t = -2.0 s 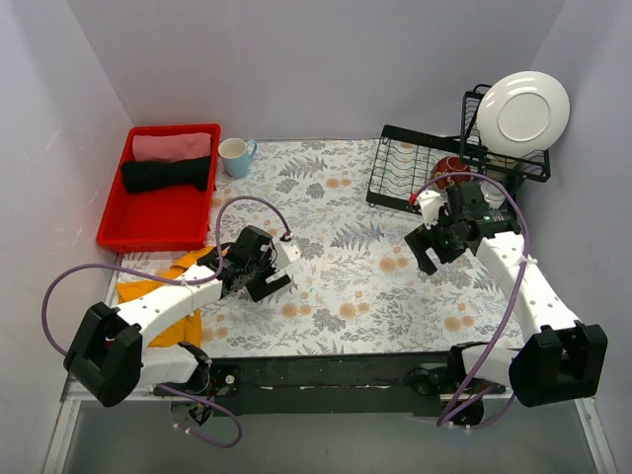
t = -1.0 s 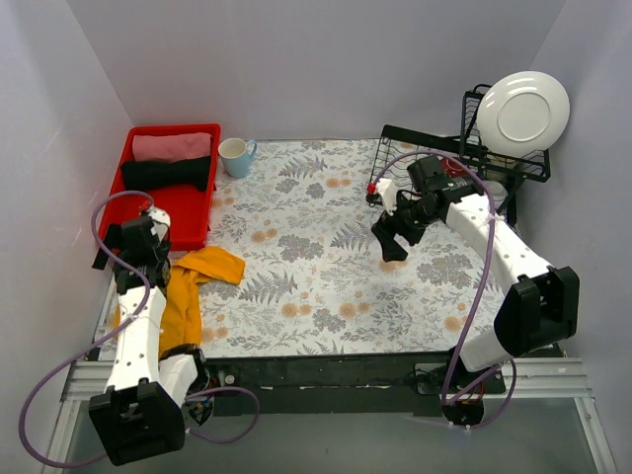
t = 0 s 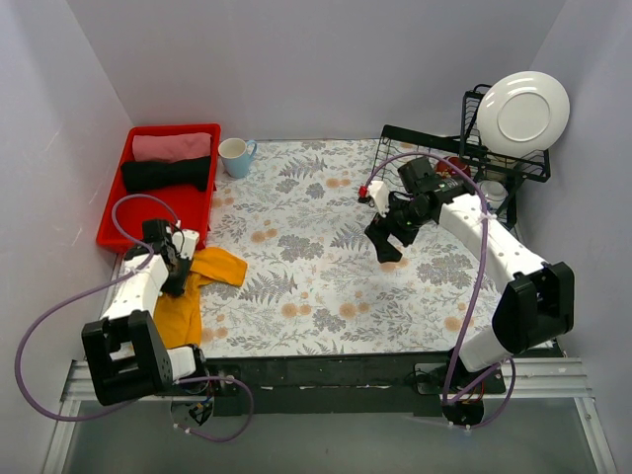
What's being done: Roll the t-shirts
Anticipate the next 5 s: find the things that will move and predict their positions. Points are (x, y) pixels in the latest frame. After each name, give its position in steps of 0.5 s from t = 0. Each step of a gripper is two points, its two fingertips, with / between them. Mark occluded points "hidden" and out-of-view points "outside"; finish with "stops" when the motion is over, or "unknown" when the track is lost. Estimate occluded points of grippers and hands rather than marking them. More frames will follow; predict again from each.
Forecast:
orange t-shirt: (178, 294) (211, 270) (246, 267) (276, 264) (276, 264) (276, 264) (307, 228) (321, 237) (327, 238) stops
robot's left gripper: (173, 291)/(179, 293) (217, 136)/(219, 137) (273, 155)/(275, 156) (249, 183)/(268, 187) (208, 236)/(231, 239) (205, 247)/(227, 250) (201, 244)/(223, 252) (240, 262)/(256, 276) (287, 305)/(294, 319) (288, 312)/(294, 324) (279, 312)/(280, 314)
robot's right gripper: (379, 259)/(392, 235) (393, 214)/(415, 193) (393, 204)/(416, 183) (361, 218)/(375, 189) (334, 290)/(326, 261) (329, 273)/(325, 263) (353, 178)/(353, 178) (376, 204)/(376, 204) (379, 191)/(379, 191) (387, 189)/(387, 189) (387, 189)/(387, 189)

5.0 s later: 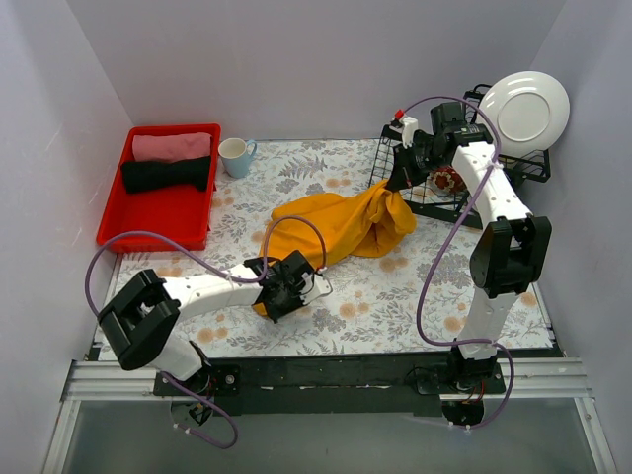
orange t-shirt: (329, 238) (350, 214) (297, 240) (306, 266) (307, 271) (307, 271) (307, 270) (306, 255) (321, 191) (347, 151) (352, 148)
robot's left gripper: (279, 312)/(280, 314) (247, 180)/(250, 181) (228, 135)/(231, 136) (277, 195)/(279, 196) (273, 186)/(275, 187) (269, 188)/(271, 189) (269, 188)/(271, 189) (258, 174)/(260, 175) (201, 67)/(205, 68) (204, 69)/(207, 70) (160, 79)/(164, 80)
robot's right gripper: (387, 189)/(387, 189) (402, 189)/(402, 189) (391, 243)/(394, 235) (378, 268)/(378, 251) (359, 334)/(352, 322) (355, 335)/(347, 324) (351, 337)/(346, 330) (357, 265)/(357, 265) (432, 116)/(432, 116) (484, 41)/(484, 41) (540, 48)/(540, 48)

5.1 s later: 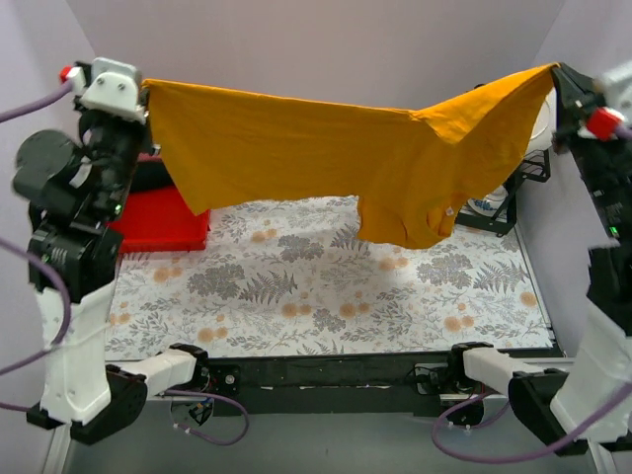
orange t-shirt: (352, 150) (340, 229) (339, 274) (341, 277) (339, 273) (336, 267) (335, 279) (334, 290) (332, 292) (327, 289) (327, 291)
robot's left gripper: (142, 84)/(146, 85) (92, 100)/(98, 101) (204, 130)/(207, 132) (263, 187)/(265, 189) (250, 162)/(252, 163) (251, 164)/(253, 165) (244, 175)/(245, 177) (237, 202)/(238, 204) (235, 204)/(235, 206) (229, 185)/(229, 187) (218, 213)/(218, 215)
robot's right gripper: (561, 61)/(561, 61) (616, 141)/(616, 141) (498, 120)/(498, 120) (444, 182)/(444, 182) (447, 167)/(447, 167) (440, 177)/(440, 177) (446, 209)/(446, 209) (443, 243)/(443, 243) (433, 263)/(433, 263) (422, 266)/(422, 266) (402, 280)/(402, 280)

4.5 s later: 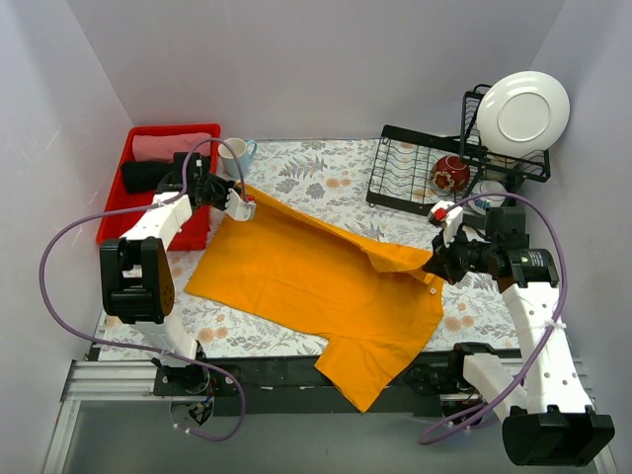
orange t-shirt: (327, 289) (327, 291) (327, 292) (327, 293) (327, 293) (329, 290) (335, 273) stops
robot's left gripper: (231, 183)/(231, 186) (219, 211)/(218, 213) (210, 203)/(204, 224) (255, 203)/(255, 206) (256, 208)/(257, 209) (254, 219)/(256, 220) (263, 205)/(264, 206) (283, 189)/(291, 197) (302, 253)/(312, 258) (274, 228)/(287, 231) (256, 220)/(271, 221)
robot's right gripper: (424, 266)/(424, 266) (402, 279)/(402, 279) (400, 279)/(403, 264) (406, 240)/(411, 233) (421, 253)/(424, 248) (430, 253)/(432, 249) (436, 229)/(438, 225) (421, 223)/(427, 214) (384, 259)/(385, 249) (362, 270)/(362, 263) (370, 277)/(370, 273)

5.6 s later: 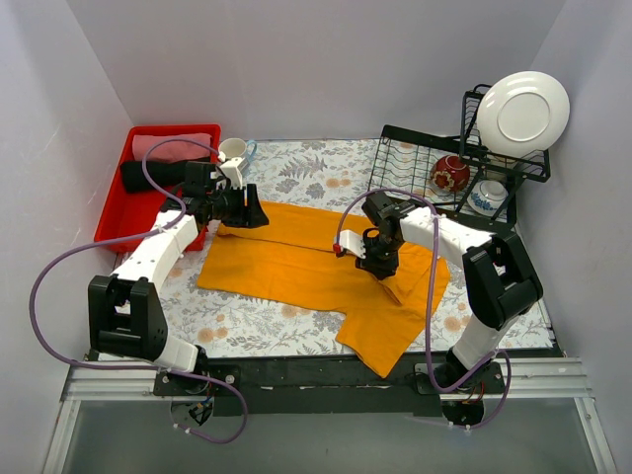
robot's left gripper: (254, 219)/(269, 220) (253, 219)/(268, 220) (251, 219)/(267, 219) (252, 219)/(268, 219) (260, 221)/(274, 221) (328, 252)/(339, 253) (348, 274)/(360, 274) (359, 277)/(365, 277) (359, 276)/(361, 276) (354, 272)/(355, 272) (353, 272)/(354, 272)
robot's right gripper: (379, 279)/(379, 271) (378, 282)/(378, 273) (374, 274)/(374, 272) (363, 278)/(363, 274) (383, 246)/(387, 238) (407, 259)/(411, 250) (405, 279)/(409, 269) (403, 284)/(407, 274) (392, 295)/(394, 285) (385, 310)/(385, 297) (385, 305)/(385, 294)

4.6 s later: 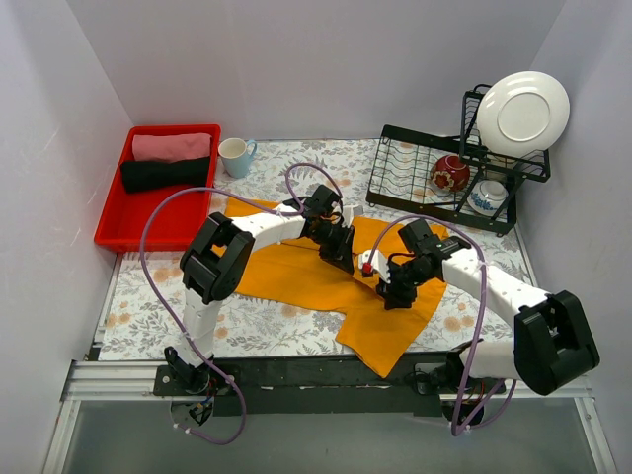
robot's left gripper: (353, 272)/(355, 273) (353, 272)/(354, 272) (353, 272)/(354, 273) (352, 272)/(354, 273) (349, 277)/(351, 277) (337, 245)/(347, 245) (296, 219)/(299, 219) (284, 215)/(287, 215) (279, 198)/(297, 203) (260, 221)/(282, 228) (239, 224)/(262, 228)
robot's right gripper: (385, 307)/(384, 295) (385, 305)/(385, 295) (384, 300)/(384, 297) (388, 303)/(388, 303) (391, 309)/(391, 309) (398, 256)/(400, 249) (424, 236)/(426, 234) (441, 232)/(443, 230) (431, 235)/(440, 219) (397, 347)/(386, 325) (398, 368)/(386, 354)

